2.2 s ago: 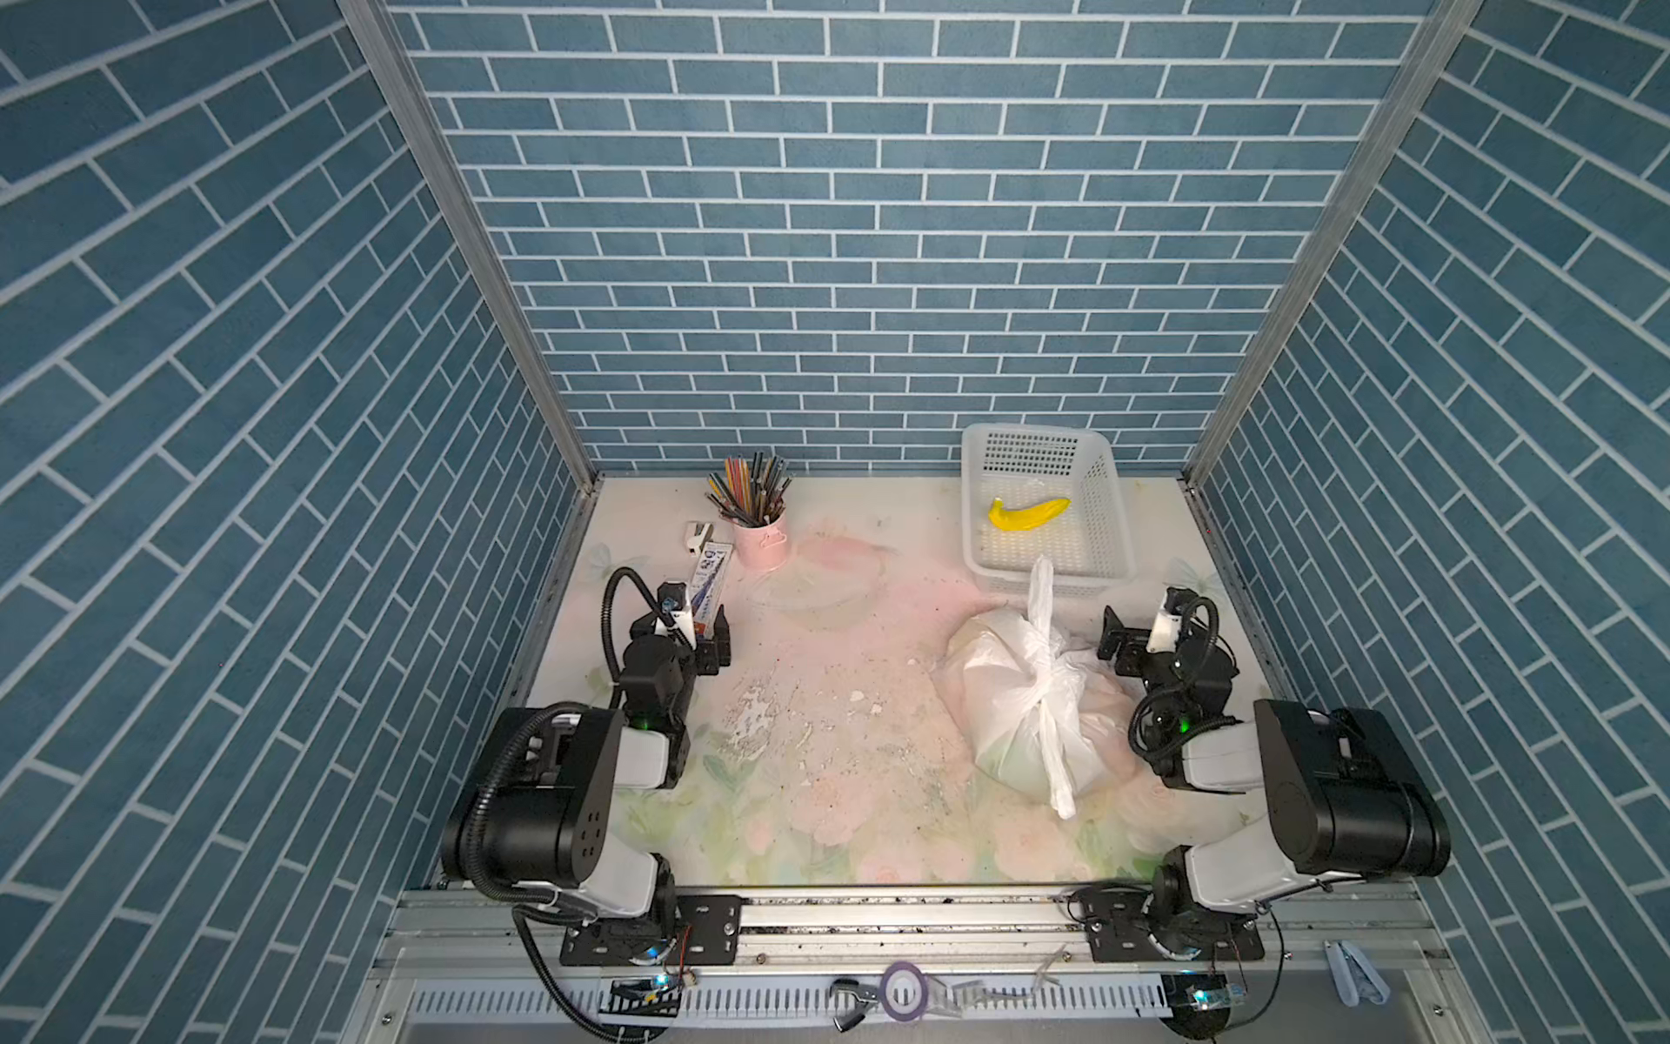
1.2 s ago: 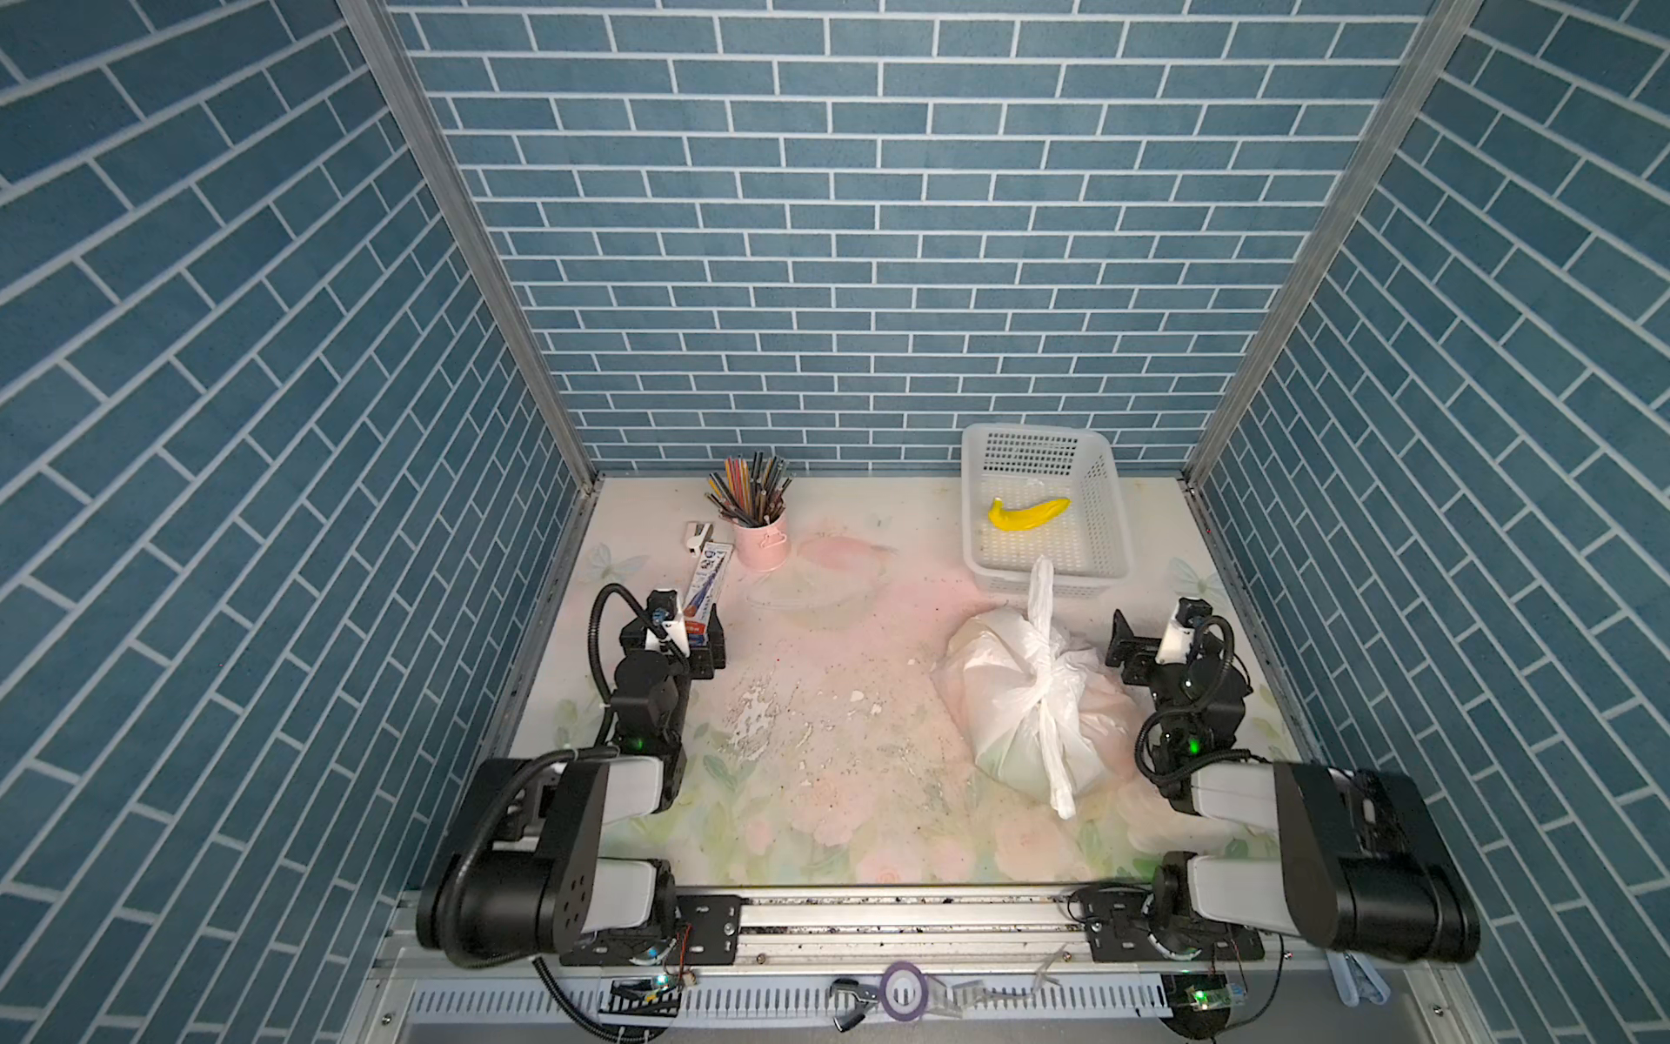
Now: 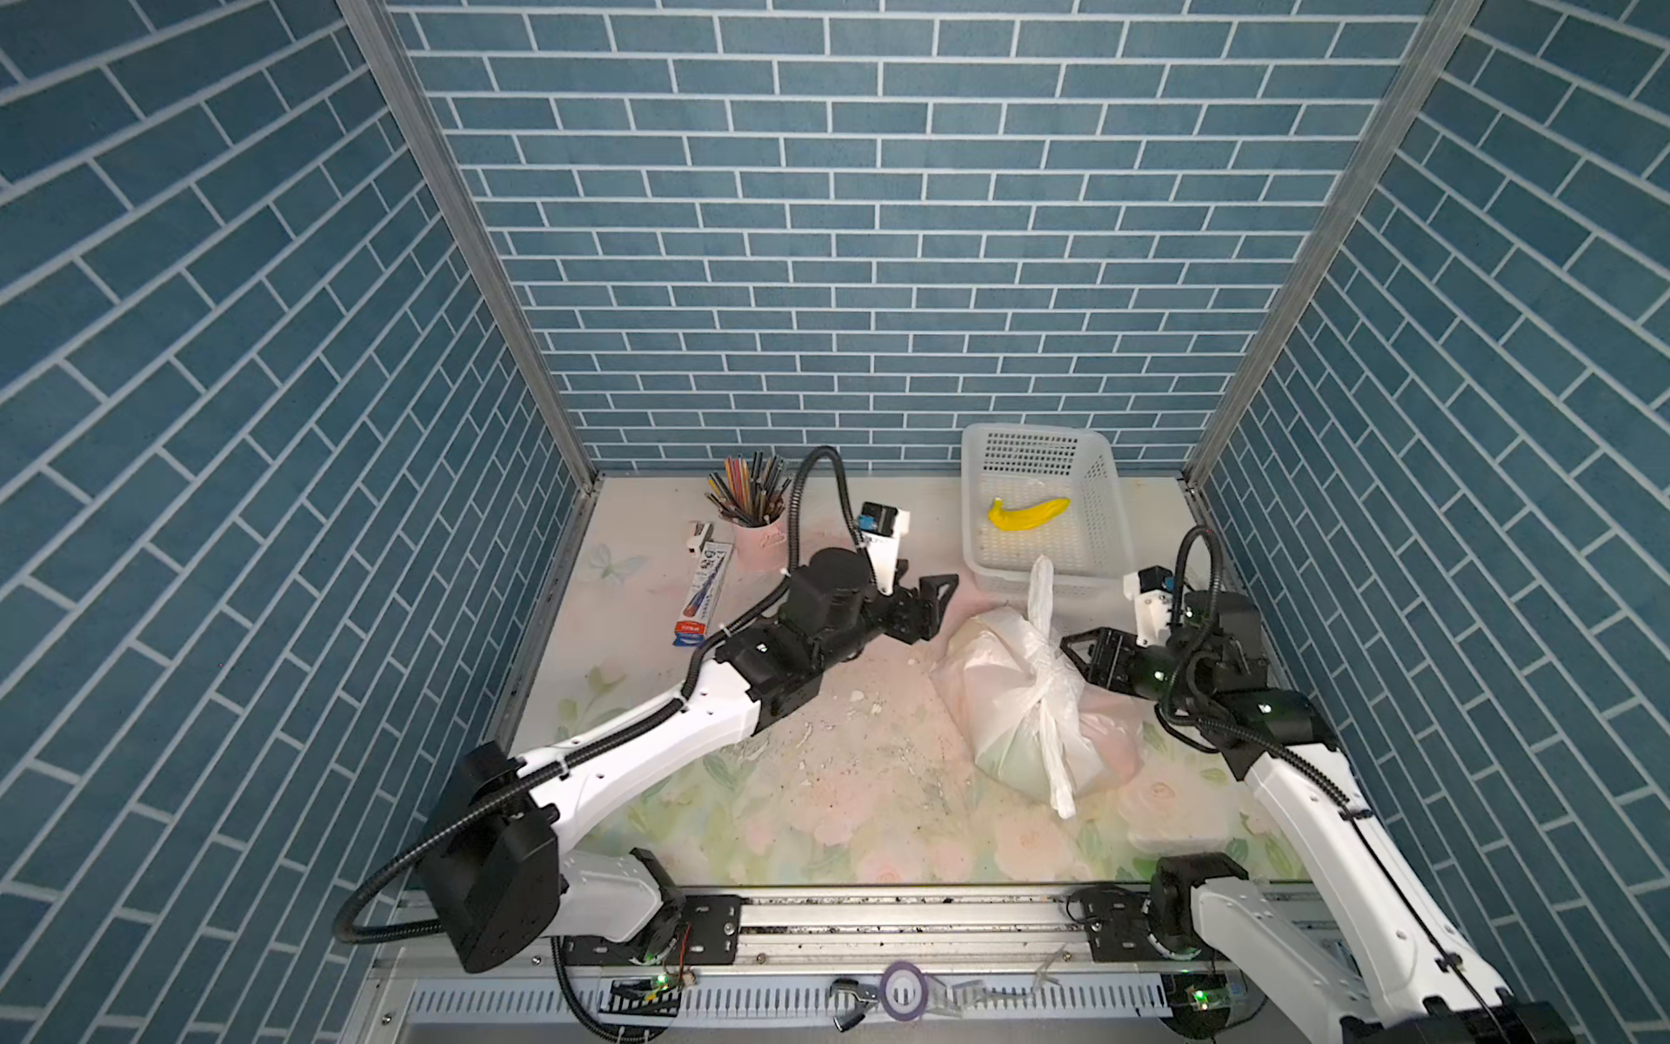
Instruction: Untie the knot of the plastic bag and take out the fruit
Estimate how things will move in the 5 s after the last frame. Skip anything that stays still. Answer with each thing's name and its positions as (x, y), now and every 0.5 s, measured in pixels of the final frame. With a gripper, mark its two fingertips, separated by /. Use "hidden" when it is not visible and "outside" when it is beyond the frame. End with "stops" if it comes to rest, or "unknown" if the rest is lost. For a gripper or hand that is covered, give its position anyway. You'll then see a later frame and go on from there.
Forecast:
white plastic bag: (1039, 697) (1039, 697) (1039, 697) (1040, 698) (1034, 695) (1025, 695) (1024, 697) (1026, 701) (1024, 702) (1022, 701) (1005, 689)
robot's left gripper: (911, 566)/(958, 581) (1010, 626)/(1046, 650) (1022, 666)/(1045, 685) (1038, 679)/(1039, 679) (1001, 661)/(1002, 661) (961, 644)/(962, 645) (969, 610)/(996, 631) (994, 616)/(1020, 650) (987, 640)/(1003, 665) (993, 653)/(994, 654) (971, 632)/(972, 633)
robot's right gripper: (1063, 643)/(1090, 650) (1062, 674)/(1081, 682) (1063, 679)/(1071, 683) (1063, 674)/(1065, 675) (1053, 667)/(1054, 667) (1062, 668)/(1063, 669) (1053, 658)/(1078, 665) (1041, 676)/(1058, 680) (1039, 677)/(1054, 681) (1027, 679)/(1043, 682) (1041, 680)/(1042, 680)

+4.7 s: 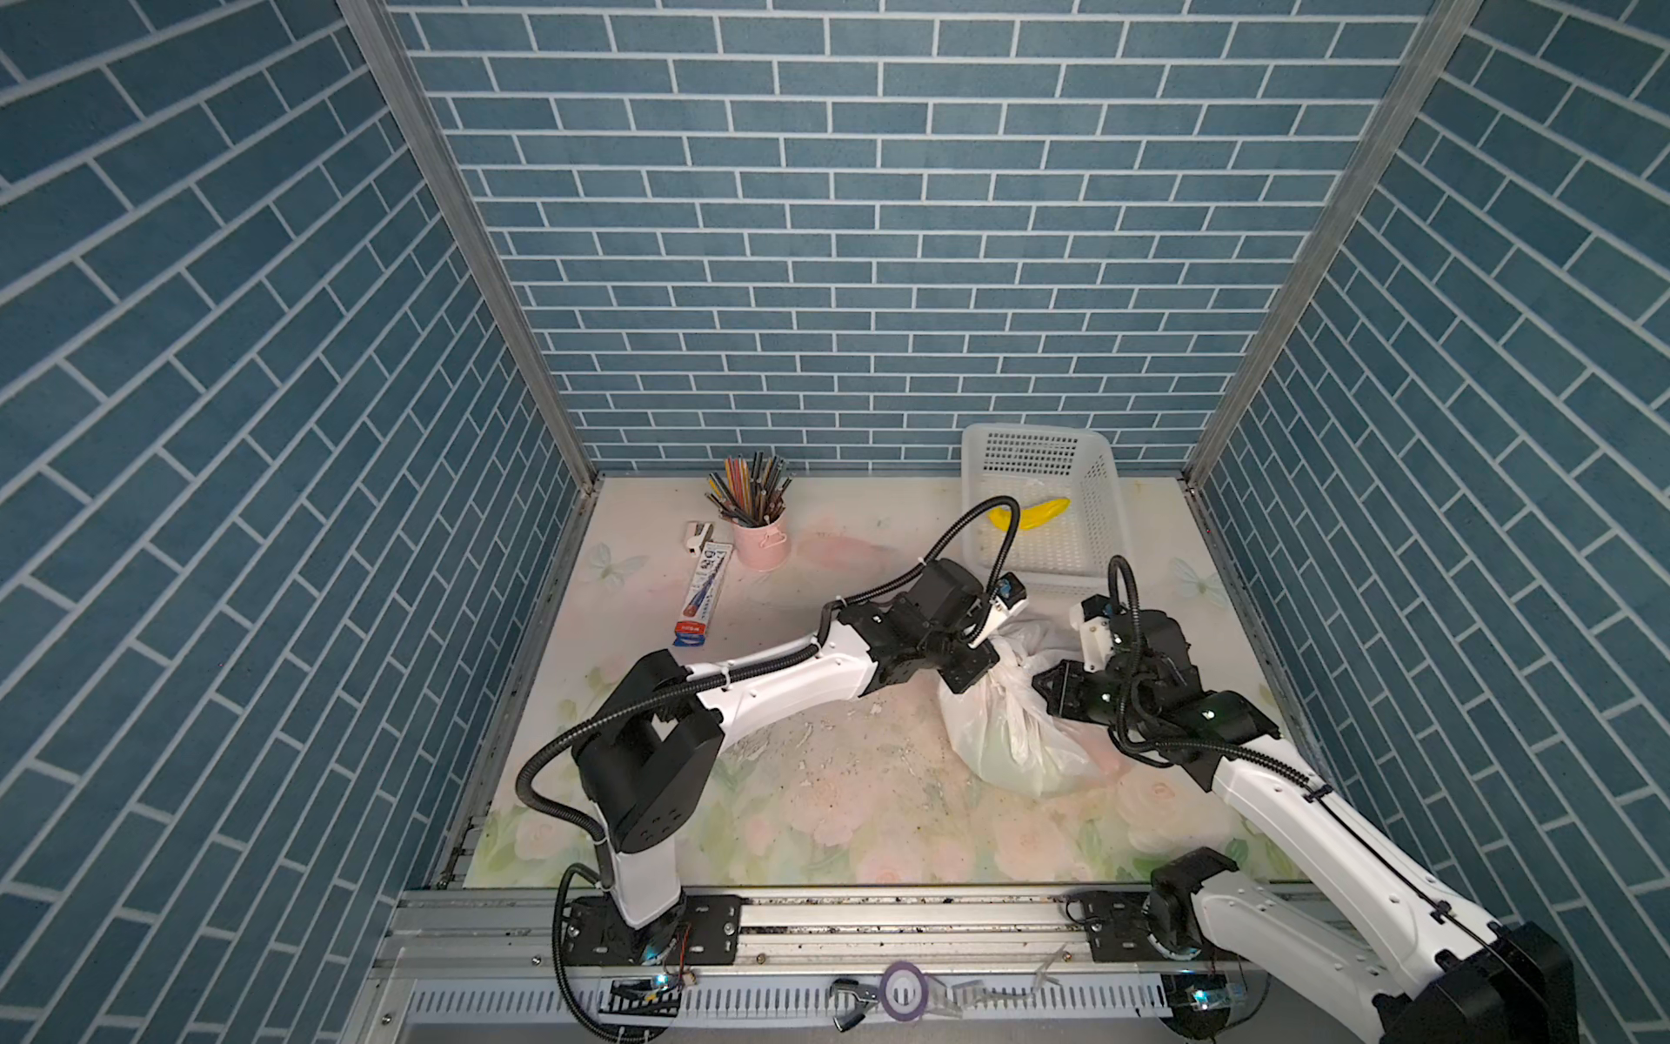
white plastic bag: (1020, 699) (994, 681) (986, 676) (976, 674) (960, 668) (952, 667) (950, 668) (943, 673) (947, 673) (943, 671) (932, 656)
robot's left gripper: (988, 646)/(988, 647) (952, 618)/(953, 619) (951, 612)/(953, 613) (937, 613)/(939, 614) (880, 600)/(881, 600) (874, 576)/(900, 587) (903, 565)/(932, 582) (895, 600)/(924, 619) (895, 625)/(913, 638) (886, 618)/(888, 619) (868, 548)/(870, 549)
robot's right gripper: (1033, 681)/(1037, 682) (1043, 682)/(1045, 682) (992, 659)/(1016, 661) (1007, 656)/(1009, 656) (1028, 670)/(1030, 670) (1024, 647)/(1053, 648) (954, 650)/(993, 630) (950, 660)/(963, 651) (959, 654)/(960, 653) (984, 631)/(986, 630) (997, 612)/(999, 611)

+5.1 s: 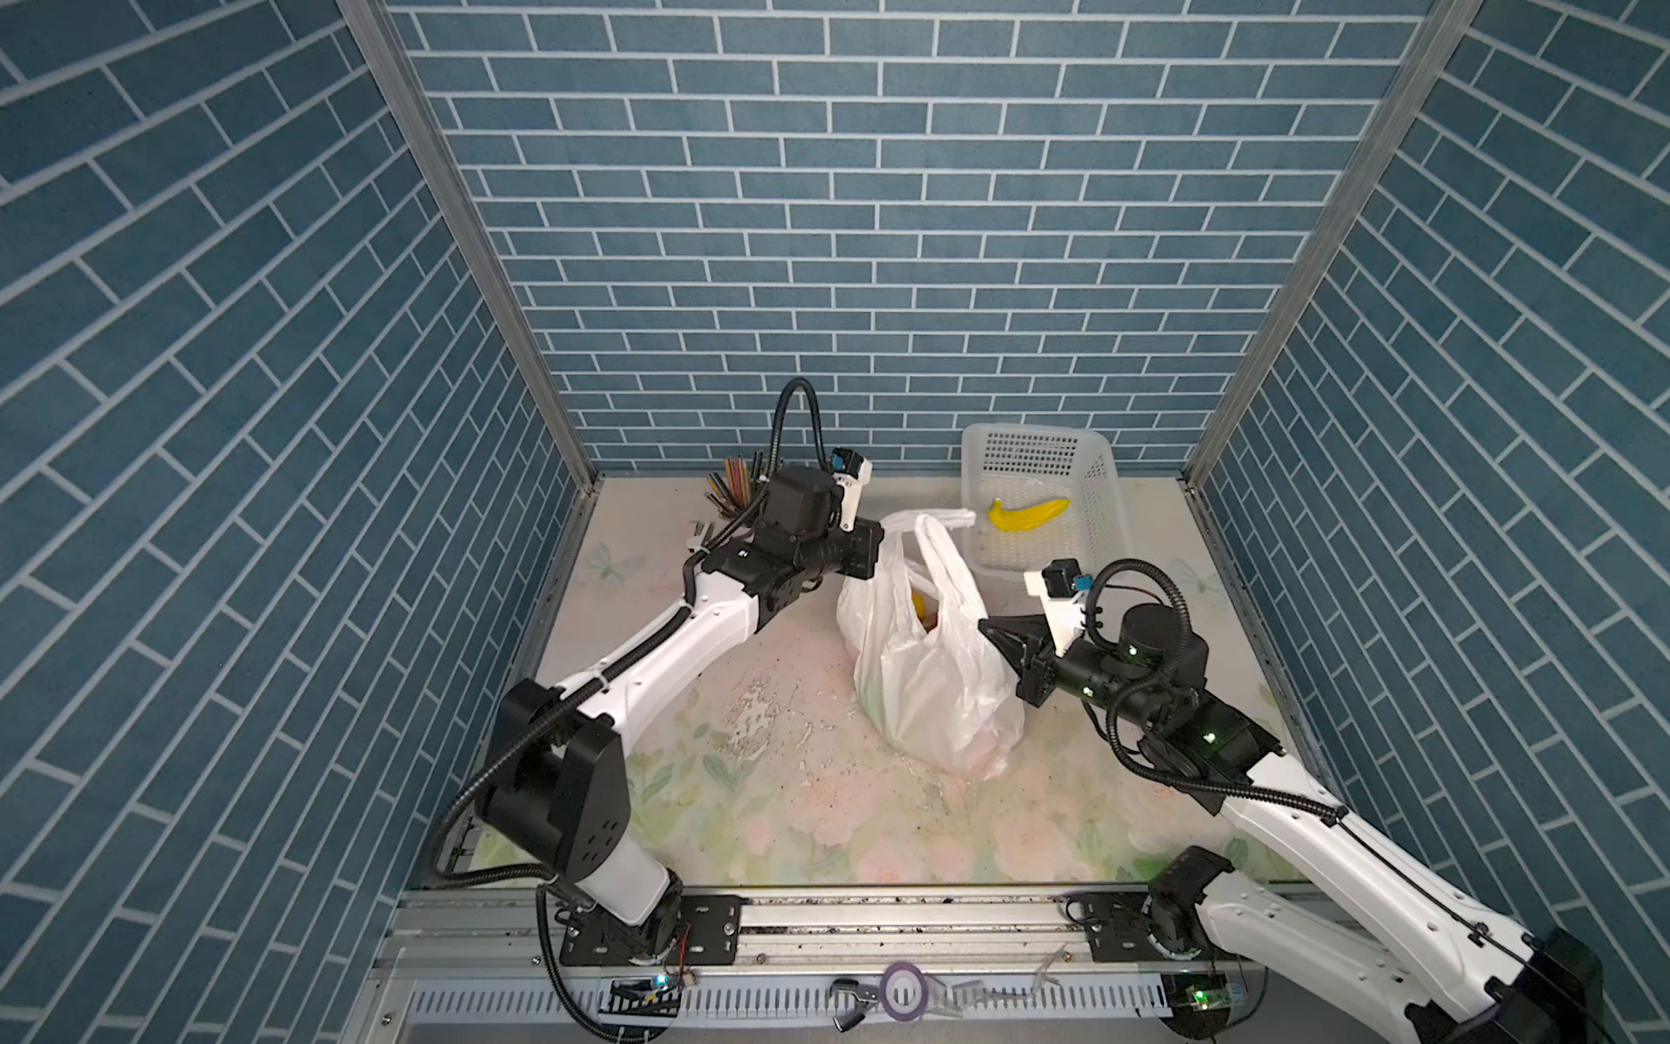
robot's left gripper: (880, 532)/(882, 532) (906, 502)/(920, 505) (877, 526)/(897, 529) (846, 602)/(876, 609) (859, 619)/(891, 626) (862, 620)/(864, 620) (782, 597)/(783, 597) (745, 601)/(763, 602) (812, 547)/(838, 559) (906, 589)/(931, 616) (906, 592)/(914, 600)
robot's right gripper: (979, 624)/(980, 623) (920, 706)/(923, 701) (924, 621)/(942, 610) (893, 617)/(932, 612) (900, 626)/(925, 621) (924, 618)/(926, 617) (1029, 600)/(1031, 600) (1065, 605)/(1083, 610) (1029, 572)/(1062, 574) (989, 592)/(1026, 588) (989, 595)/(1026, 588)

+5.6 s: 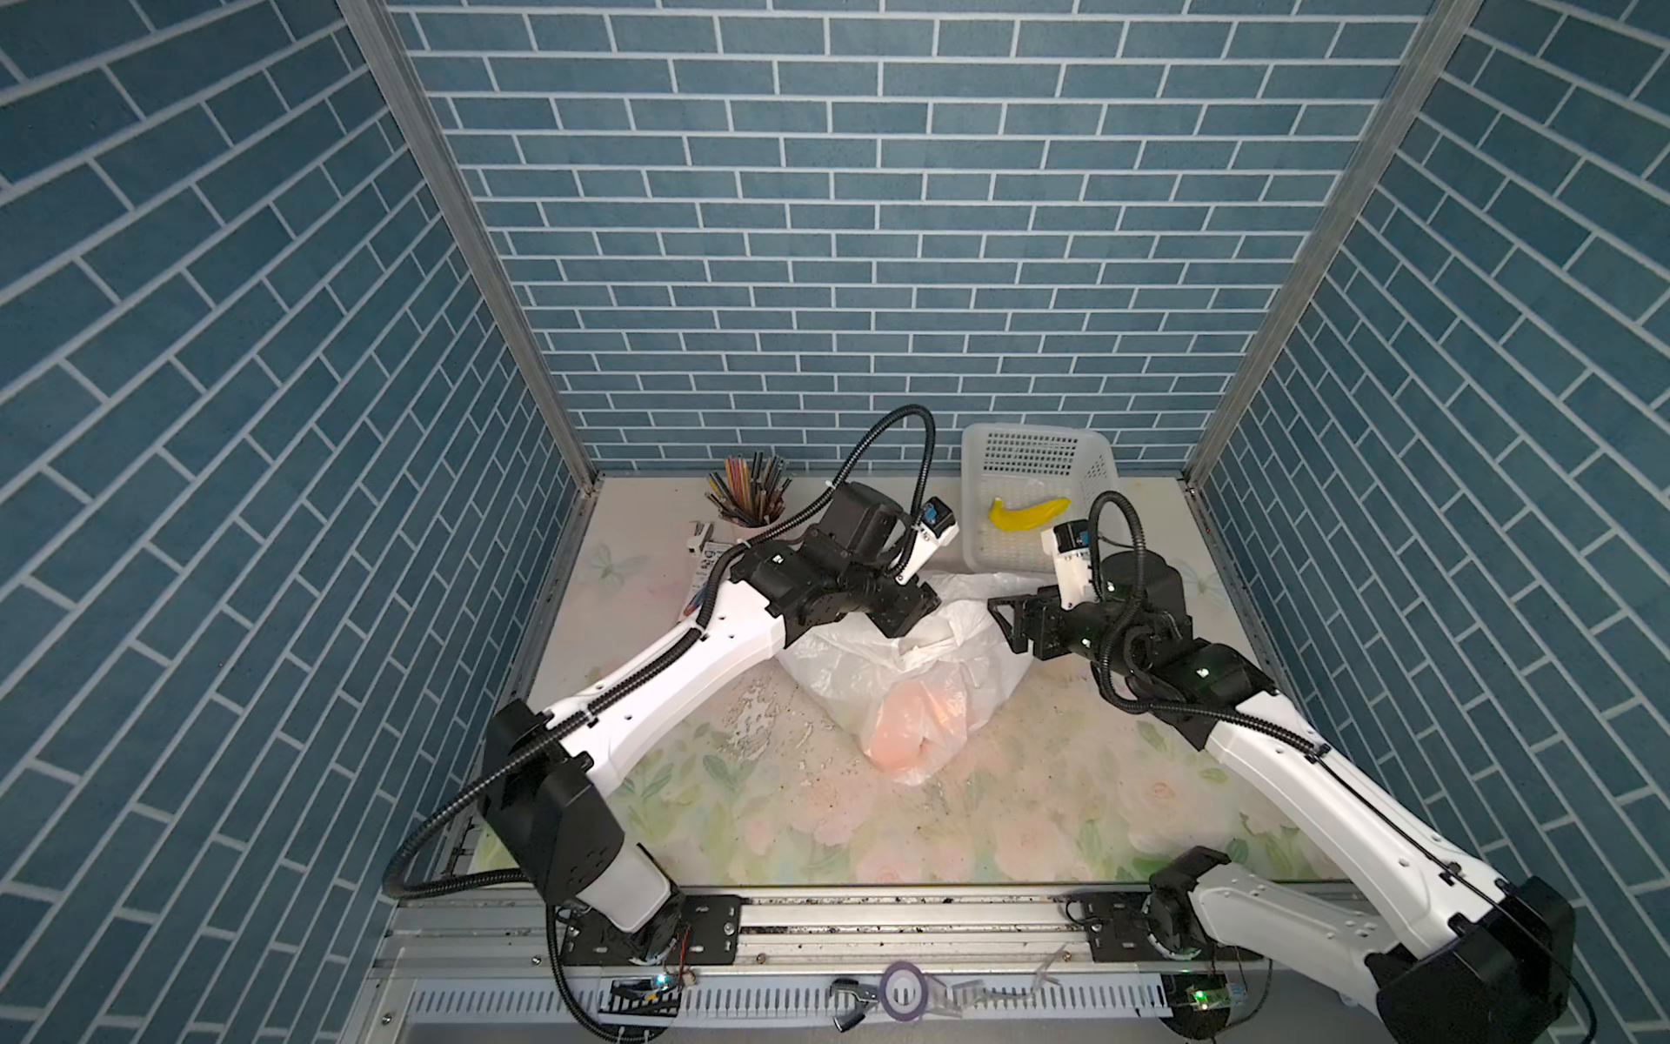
robot's left gripper: (911, 577)/(937, 604) (897, 595)/(921, 619) (894, 574)/(896, 576) (895, 534)/(896, 534) (899, 533)/(900, 533) (897, 529)/(898, 530) (890, 491)/(891, 492) (892, 484)/(895, 485) (863, 490)/(902, 504) (841, 522)/(880, 533) (858, 602)/(890, 612)
robot's right gripper: (989, 604)/(1037, 593) (995, 598)/(1045, 587) (991, 600)/(1038, 589) (949, 632)/(995, 605) (914, 613)/(955, 580) (893, 643)/(914, 616) (892, 689)/(895, 681) (881, 802)/(883, 790) (871, 768)/(888, 722) (872, 680)/(905, 651) (849, 790)/(870, 764)

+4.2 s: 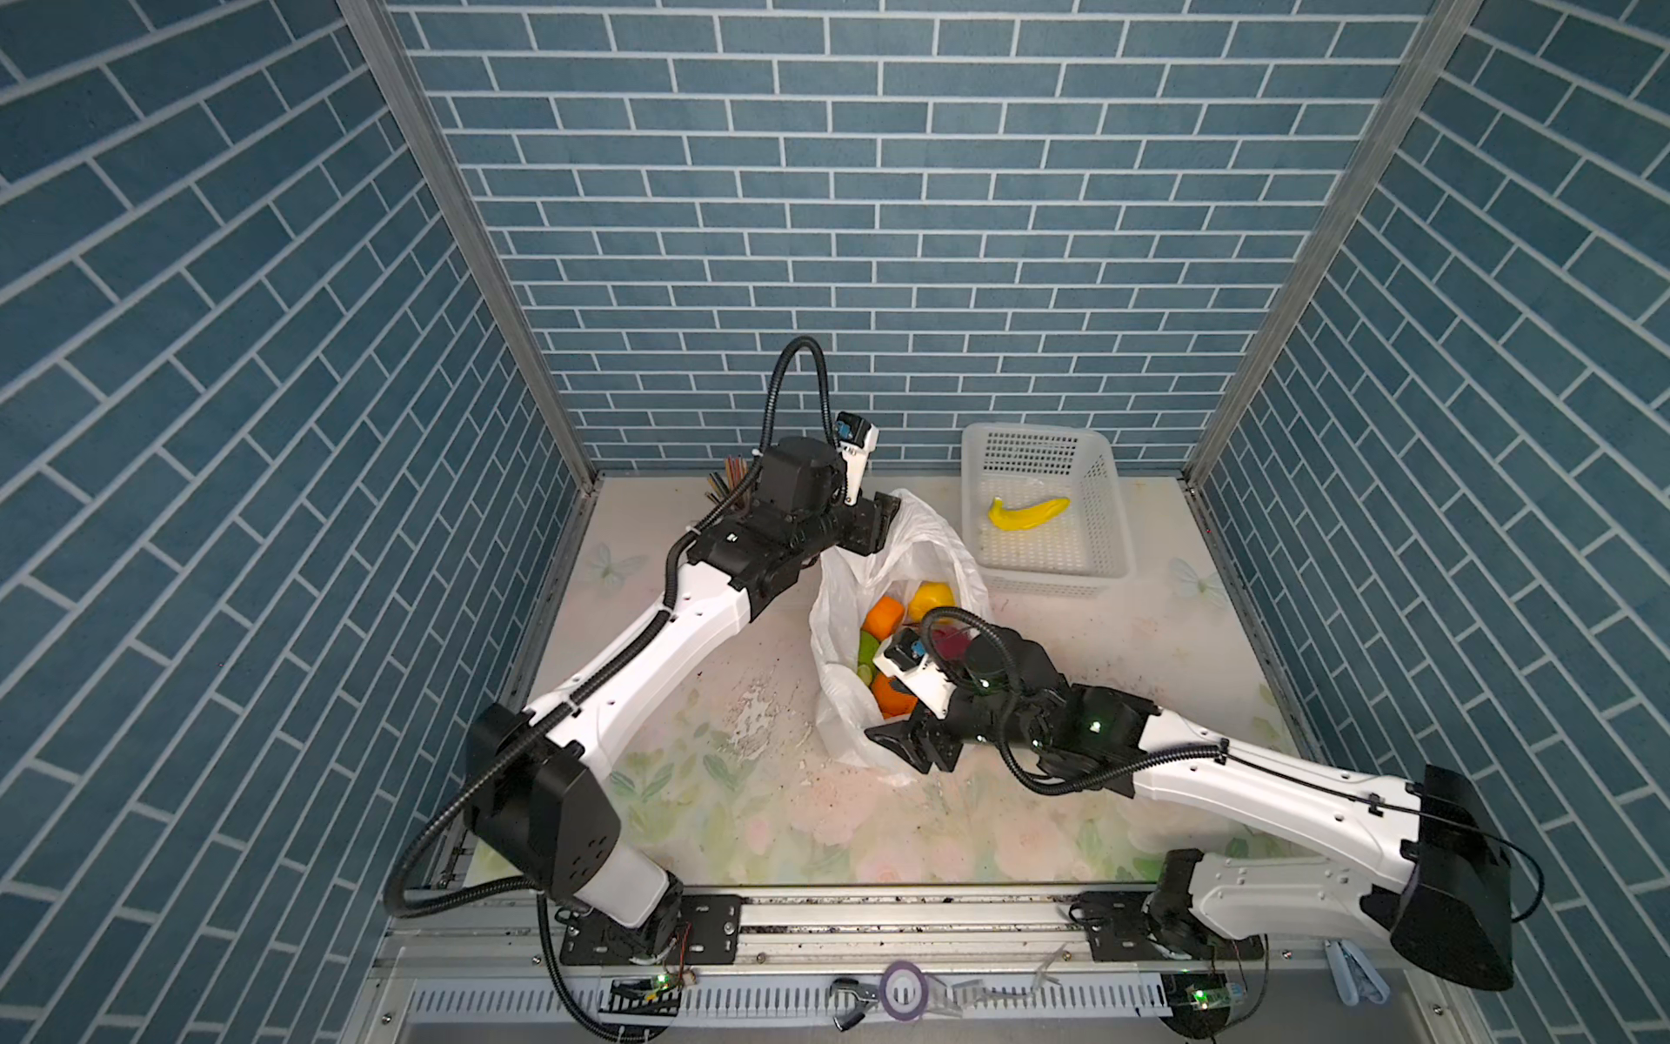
robot's left gripper: (857, 489)/(898, 503) (846, 552)/(883, 563) (859, 649)/(888, 659) (873, 662)/(902, 676) (903, 652)/(932, 670) (894, 630)/(929, 657) (921, 631)/(942, 679) (936, 624)/(948, 676) (936, 622)/(944, 676) (932, 627)/(940, 674) (920, 627)/(933, 674)
robot's right gripper: (867, 734)/(890, 687) (870, 688)/(903, 666) (846, 810)/(867, 781) (885, 745)/(917, 714) (958, 706)/(1011, 698) (974, 715)/(1005, 717) (972, 731)/(1004, 732) (975, 719)/(1008, 720) (972, 714)/(1008, 715) (976, 704)/(1013, 707) (989, 667)/(1028, 677)

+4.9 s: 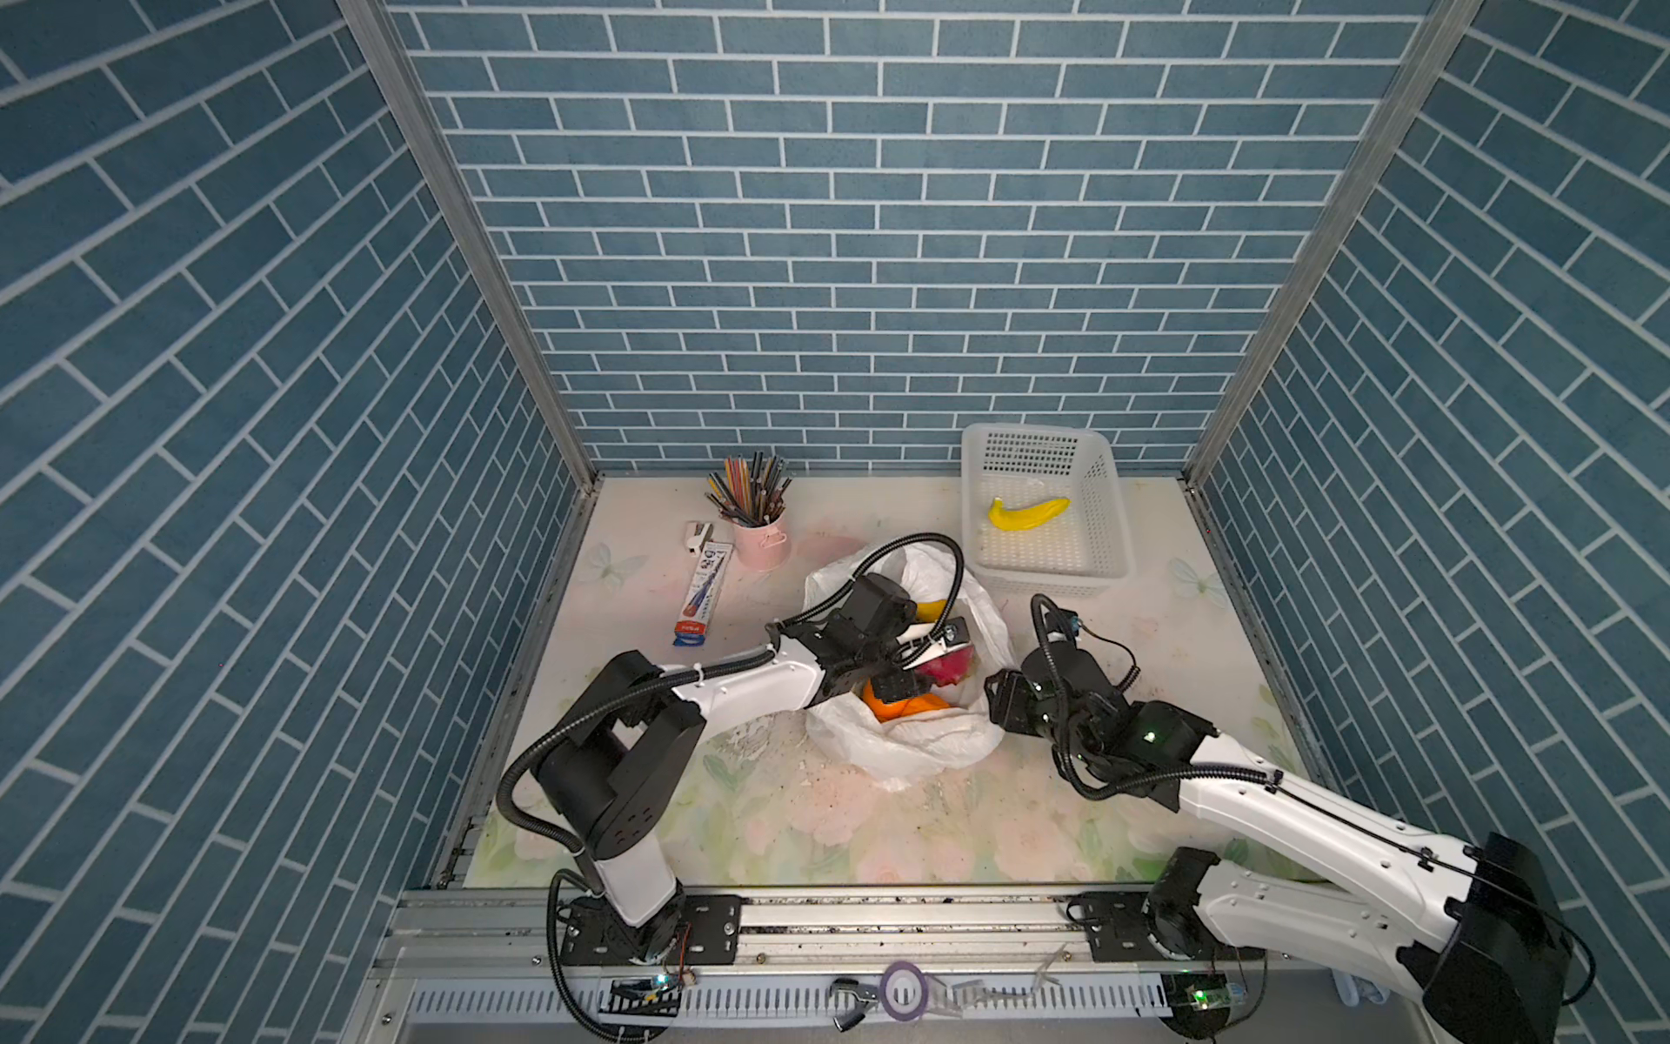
pink dragon fruit: (942, 658) (945, 646) (947, 628) (951, 604) (958, 594) (954, 594) (950, 595) (951, 595) (964, 585) (999, 555) (1040, 501)
robot's left gripper: (919, 631)/(931, 678) (923, 624)/(937, 673) (920, 607)/(938, 657) (925, 584)/(947, 636) (933, 575)/(955, 626) (935, 574)/(957, 624) (929, 578)/(951, 627) (928, 578)/(950, 626) (927, 566)/(955, 628) (909, 552)/(943, 622) (901, 533)/(940, 599)
robot's right gripper: (987, 681)/(1026, 689) (993, 632)/(1032, 647) (988, 632)/(1031, 646) (991, 598)/(1032, 608) (1013, 579)/(1048, 580) (951, 582)/(996, 576) (932, 590)/(982, 585) (934, 592)/(972, 588) (951, 583)/(981, 579) (996, 552)/(1022, 550) (1058, 476)/(1081, 484)

